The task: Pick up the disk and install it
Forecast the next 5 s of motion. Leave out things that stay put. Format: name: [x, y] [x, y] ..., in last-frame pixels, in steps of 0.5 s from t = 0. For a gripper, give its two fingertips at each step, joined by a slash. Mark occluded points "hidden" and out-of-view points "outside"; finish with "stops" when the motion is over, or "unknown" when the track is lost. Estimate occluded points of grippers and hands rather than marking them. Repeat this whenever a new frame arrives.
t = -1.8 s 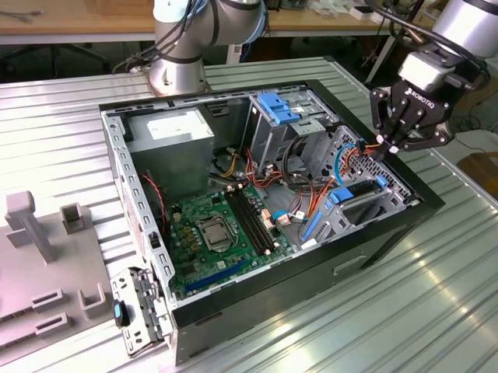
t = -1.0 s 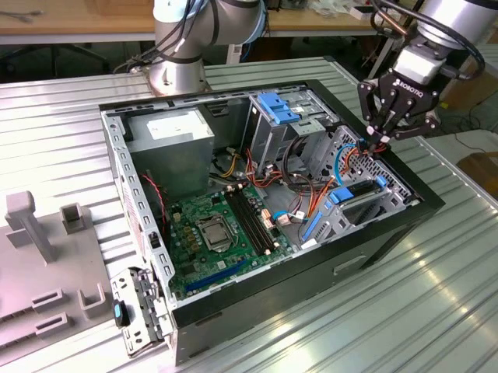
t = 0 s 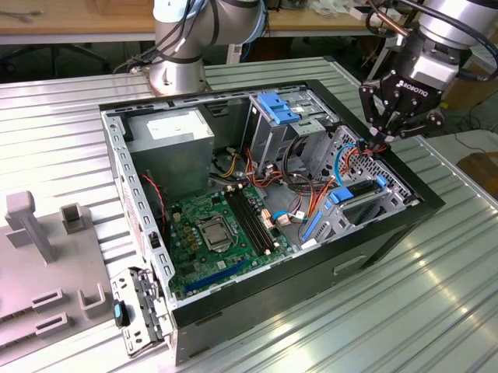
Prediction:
gripper: [376, 145]/[376, 145] [382, 142]/[382, 142] [383, 142]/[383, 142] [384, 139]/[384, 139] [384, 138]/[385, 139] [385, 138]/[385, 138] [385, 137]/[385, 137] [392, 137]/[392, 137] stops

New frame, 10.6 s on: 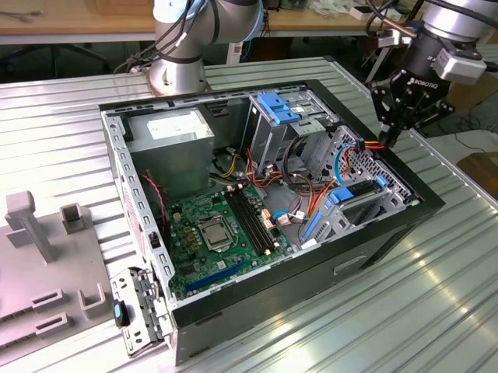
black SATA power connector: [386, 141] [385, 141] [382, 142] [380, 143] [378, 144] [376, 145] [375, 146] [374, 146] [372, 146] stops
gripper: [386, 139]/[389, 140] [385, 140]/[389, 141] [380, 141]/[384, 142] [378, 142]/[383, 143] [377, 143]/[381, 144] [376, 143]/[380, 145] [373, 145]/[377, 146] stops

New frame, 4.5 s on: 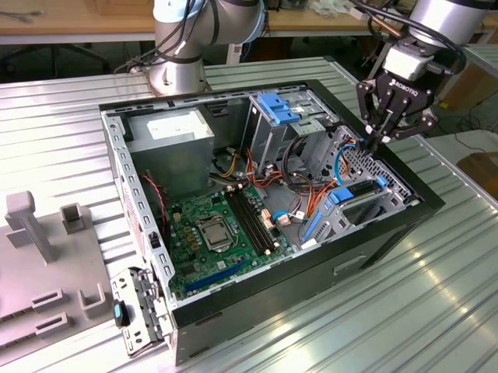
black SATA power connector: [371, 146] [370, 147] [368, 148] [366, 149] [364, 150] [363, 151] [363, 153] [368, 159] [369, 162] [368, 164] [368, 166]
gripper: [372, 145]/[376, 147] [371, 145]/[375, 147] [370, 146]/[373, 148] [369, 147]/[372, 150] [366, 148]/[369, 150] [367, 148]/[370, 150] [369, 152]/[372, 154] [373, 157]/[376, 159] [374, 159]/[377, 162] [372, 160]/[375, 163] [372, 163]/[375, 165]

